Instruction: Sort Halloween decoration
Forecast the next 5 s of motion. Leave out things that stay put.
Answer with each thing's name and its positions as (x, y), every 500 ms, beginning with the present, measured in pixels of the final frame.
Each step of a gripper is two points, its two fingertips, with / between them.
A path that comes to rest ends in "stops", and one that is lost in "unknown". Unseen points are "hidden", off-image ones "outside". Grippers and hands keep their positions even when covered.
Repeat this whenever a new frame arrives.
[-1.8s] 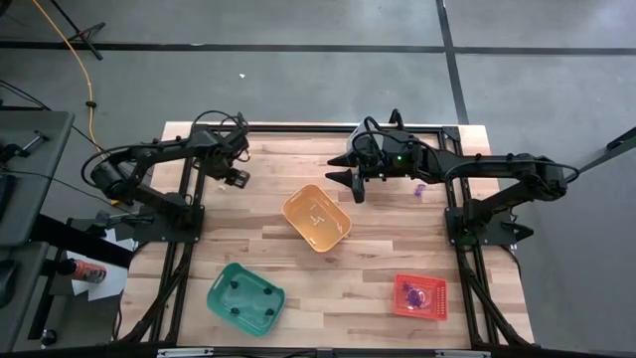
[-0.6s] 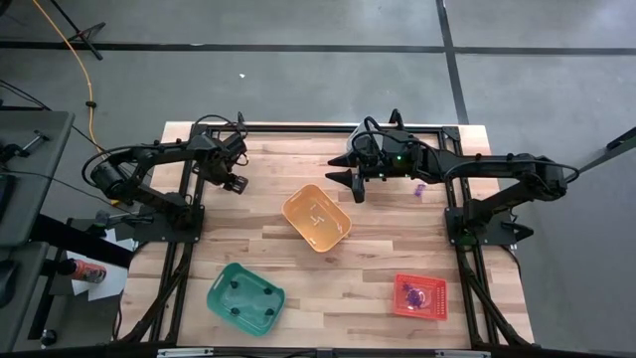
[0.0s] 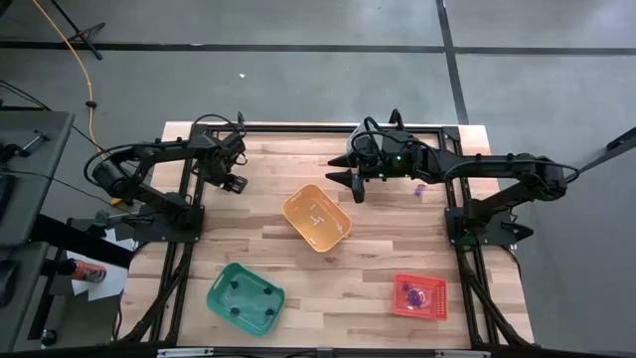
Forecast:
robot's left gripper: (219, 186)/(227, 189) (221, 188)/(229, 191) (221, 191)/(229, 194) (222, 189)/(230, 192) (223, 190)/(228, 191) (224, 189)/(228, 191) (225, 190)/(229, 191) (234, 174)/(237, 175) (231, 181)/(234, 182) (234, 184)/(239, 186) (233, 183)/(239, 187)

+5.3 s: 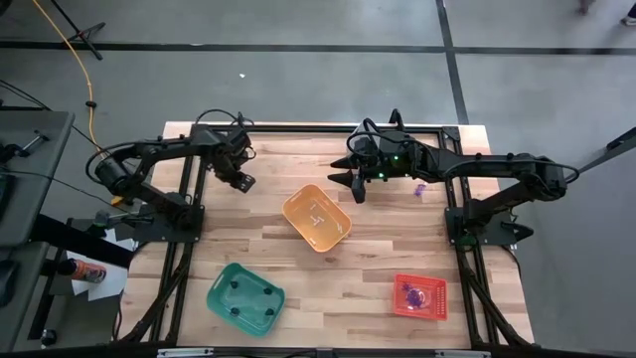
robot's left gripper: (234, 184)/(239, 187) (232, 188)/(238, 192) (234, 189)/(234, 189) (234, 189)/(234, 189) (235, 189)/(235, 189) (254, 169)/(254, 169) (280, 134)/(280, 134) (295, 164)/(295, 164) (297, 166)/(297, 166) (317, 194)/(317, 194) (315, 214)/(315, 214)
robot's right gripper: (329, 176)/(332, 166) (329, 176)/(332, 166) (329, 176)/(332, 166) (329, 177)/(332, 166) (329, 177)/(332, 166) (330, 178)/(333, 167) (327, 171)/(330, 161) (324, 166)/(326, 156) (325, 167)/(326, 156) (338, 149)/(341, 139) (342, 156)/(346, 146)

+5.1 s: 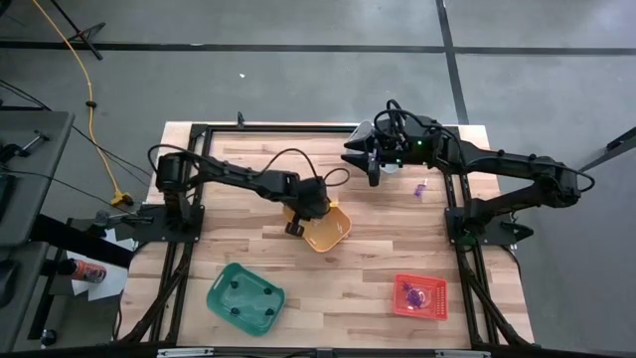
robot's left gripper: (314, 216)/(314, 216) (315, 218)/(314, 218) (313, 214)/(312, 220) (304, 182)/(304, 191) (283, 162)/(282, 168) (281, 165)/(281, 165) (281, 157)/(281, 157) stops
robot's right gripper: (342, 156)/(345, 146) (342, 156)/(346, 146) (342, 156)/(346, 146) (342, 155)/(346, 145) (342, 153)/(345, 142) (342, 153)/(345, 142) (342, 155)/(346, 145) (382, 202)/(391, 198) (412, 196)/(423, 193) (416, 192)/(426, 191) (419, 192)/(422, 192)

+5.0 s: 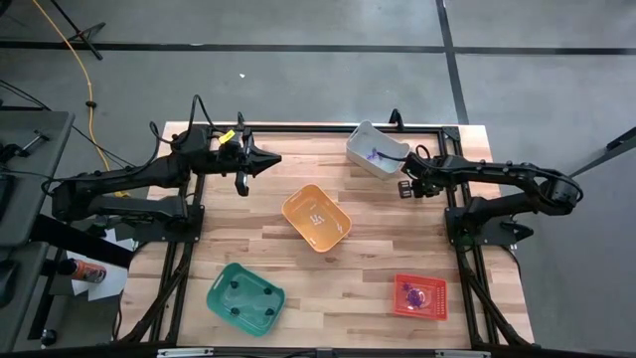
robot's right gripper: (419, 192)/(422, 192) (418, 192)/(426, 191) (418, 192)/(425, 192) (419, 192)/(424, 192) (419, 192)/(425, 193) (418, 195)/(423, 195) (418, 196)/(422, 196) (420, 188)/(420, 188) (416, 167)/(416, 167) (413, 195)/(421, 196) (413, 195)/(424, 197)

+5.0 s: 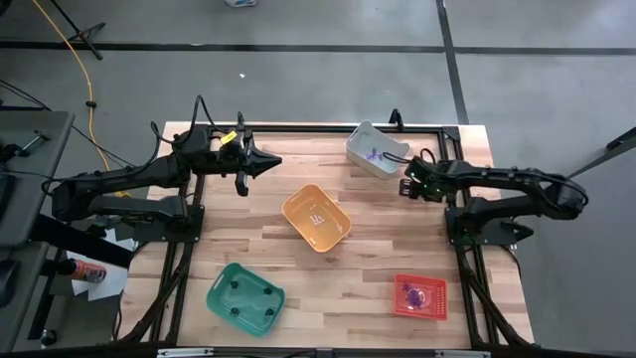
purple toy spider: hidden hidden hidden (390, 169) (372, 158) (365, 159) (379, 231) hidden (414, 300) hidden (414, 297)
robot's right gripper: (413, 195)/(424, 197) (418, 196)/(425, 197) (420, 199)/(421, 199) (387, 169)/(387, 169) (370, 161)/(370, 161) (362, 162)/(362, 162) (369, 223)/(369, 223) (423, 307)/(423, 307) (424, 295)/(424, 295) (421, 304)/(430, 300) (376, 228)/(381, 222)

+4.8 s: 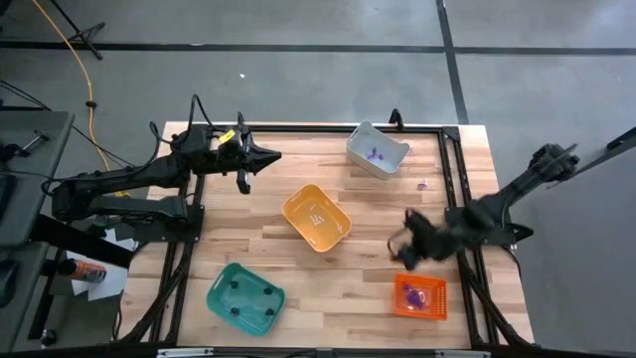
robot's right gripper: (393, 261)/(399, 257) (348, 178)/(351, 168) (344, 160)/(344, 159) (344, 162)/(344, 162) (344, 162)/(344, 162) (388, 185)/(388, 185) (418, 194)/(418, 194) (421, 191)/(426, 188) (417, 186)/(423, 181) (417, 189)/(422, 184) (414, 185)/(418, 180)

